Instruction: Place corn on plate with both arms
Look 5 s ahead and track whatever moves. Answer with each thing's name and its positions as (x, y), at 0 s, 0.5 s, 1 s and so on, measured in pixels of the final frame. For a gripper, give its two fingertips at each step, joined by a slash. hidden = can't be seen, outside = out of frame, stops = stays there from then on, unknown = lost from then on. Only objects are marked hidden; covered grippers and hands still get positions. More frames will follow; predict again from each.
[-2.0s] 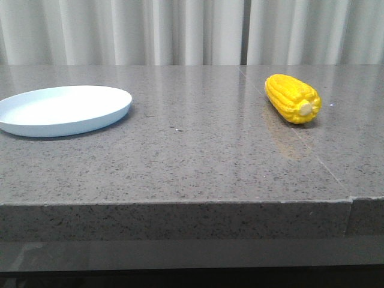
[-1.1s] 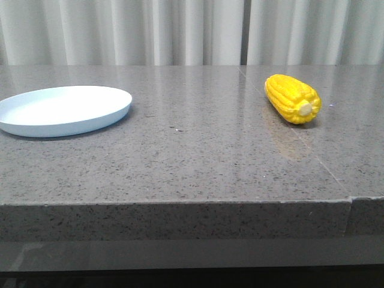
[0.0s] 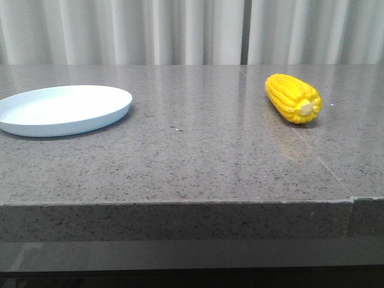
light blue plate: (63, 111) (63, 111) (63, 111) (63, 111) (68, 107) (77, 101) (85, 95) (159, 93) (176, 110) (177, 114) (177, 114)
robot's left gripper: outside outside outside outside outside/(22, 98) outside/(23, 110) (24, 83)/(26, 83) (108, 55)/(109, 55) (113, 90)/(126, 87) (40, 13)/(48, 13) outside

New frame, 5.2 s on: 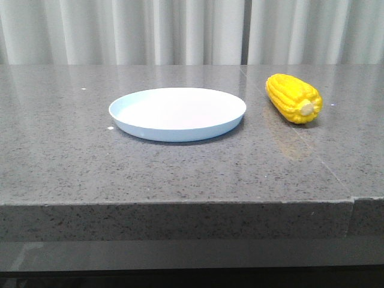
yellow corn cob: (293, 98) (293, 98) (293, 98) (293, 98) (294, 98) (295, 98) (281, 91) (222, 65) (189, 94) (187, 100) (179, 100)
robot's right gripper: outside outside outside outside (306, 41)/(350, 49) (271, 89)/(309, 95) (277, 88)/(303, 92) (216, 31)/(243, 43) (171, 82)/(198, 93) (166, 79)/(200, 95) (193, 13)/(219, 26)

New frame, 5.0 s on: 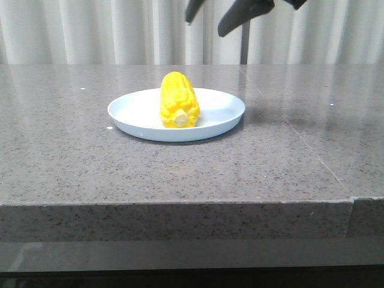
robot's right gripper: (190, 13)/(219, 28) outside outside outside outside outside outside stops

